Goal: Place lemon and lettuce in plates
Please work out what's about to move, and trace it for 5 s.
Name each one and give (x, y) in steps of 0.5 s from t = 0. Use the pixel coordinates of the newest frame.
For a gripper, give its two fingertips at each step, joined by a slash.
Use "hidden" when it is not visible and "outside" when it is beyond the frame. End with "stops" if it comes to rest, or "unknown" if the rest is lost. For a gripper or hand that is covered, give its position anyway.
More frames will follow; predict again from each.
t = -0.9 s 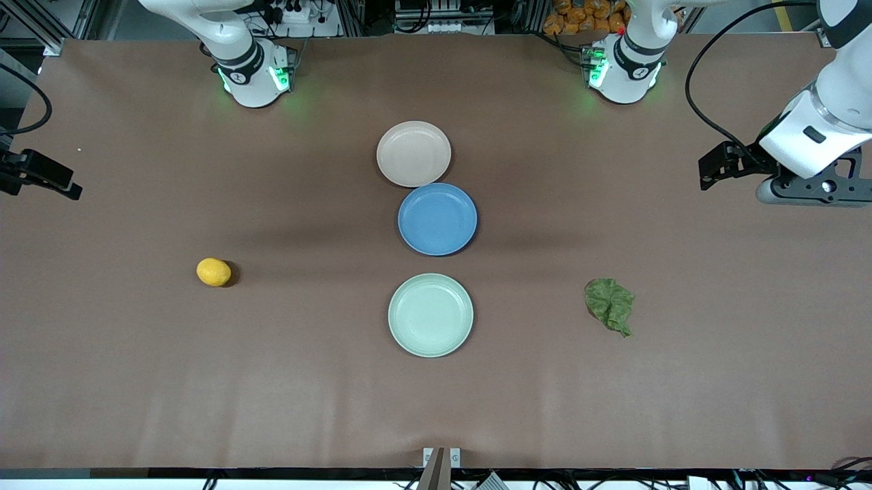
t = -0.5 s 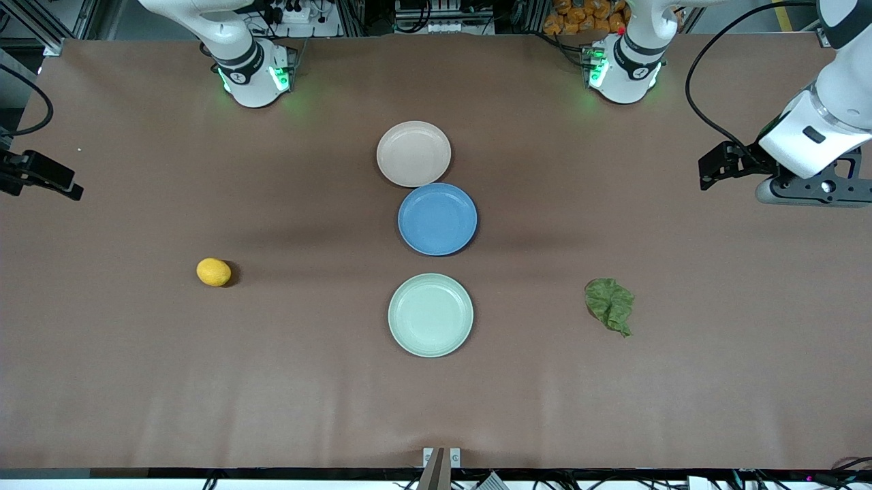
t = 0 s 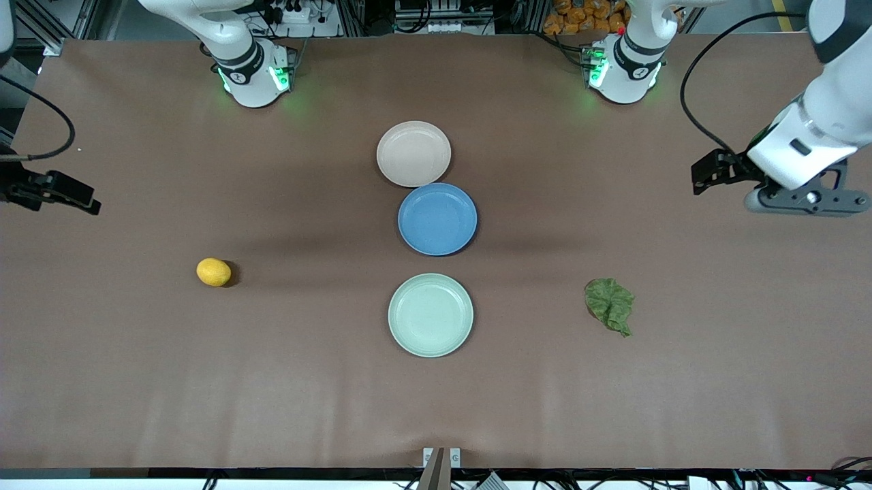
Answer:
yellow lemon: (214, 272) (214, 272) (214, 272) (214, 272) (214, 272) (214, 272) (214, 273) (215, 275) (210, 277) (221, 267) (264, 250)
green lettuce leaf: (610, 305) (610, 305) (610, 305) (610, 305) (610, 305) (610, 305) (610, 305) (611, 307) (614, 309) (584, 314) (533, 310)
robot's left gripper: (696, 191)/(752, 195) (672, 217)/(721, 220) (659, 252)/(703, 253) (614, 285)/(652, 280) (606, 299)/(641, 288) (602, 309)/(633, 293) (598, 309)/(627, 292) (596, 312)/(619, 298) (605, 309)/(607, 307) (572, 314)/(573, 314) (515, 303)/(516, 302)
robot's right gripper: (44, 206)/(97, 210) (78, 241)/(127, 242) (129, 268)/(172, 268) (163, 280)/(202, 278) (183, 277)/(220, 275) (190, 278)/(226, 275) (195, 276)/(229, 273) (202, 277)/(232, 274) (195, 280)/(226, 276) (201, 269)/(232, 265) (247, 251)/(279, 245)

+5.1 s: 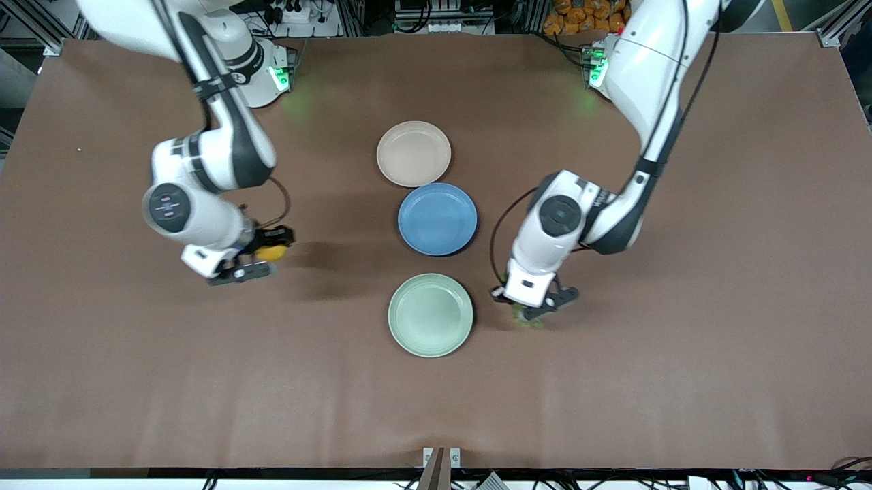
yellow lemon: (271, 248) (337, 214) hidden hidden (403, 165) hidden (406, 167) stops
green lettuce leaf: (526, 309) (487, 306) (464, 305) (435, 314) (420, 320) stops
robot's left gripper: (506, 300)/(507, 300) (465, 297)/(466, 296) (447, 296)/(448, 296) (433, 299)/(454, 292) (447, 312)/(481, 304) (486, 320)/(522, 311) (529, 320)/(566, 312) (549, 288)/(590, 278) (587, 250)/(631, 244) (654, 222)/(702, 219) (680, 198)/(732, 198)
robot's right gripper: (258, 248)/(289, 242) (320, 218)/(351, 209) (363, 183)/(391, 172) (389, 161)/(414, 150) (394, 162)/(424, 151) (388, 170)/(422, 160) (347, 212)/(385, 204) (258, 258)/(300, 255) (179, 275)/(221, 278) (130, 259)/(175, 263) (79, 226)/(129, 230)

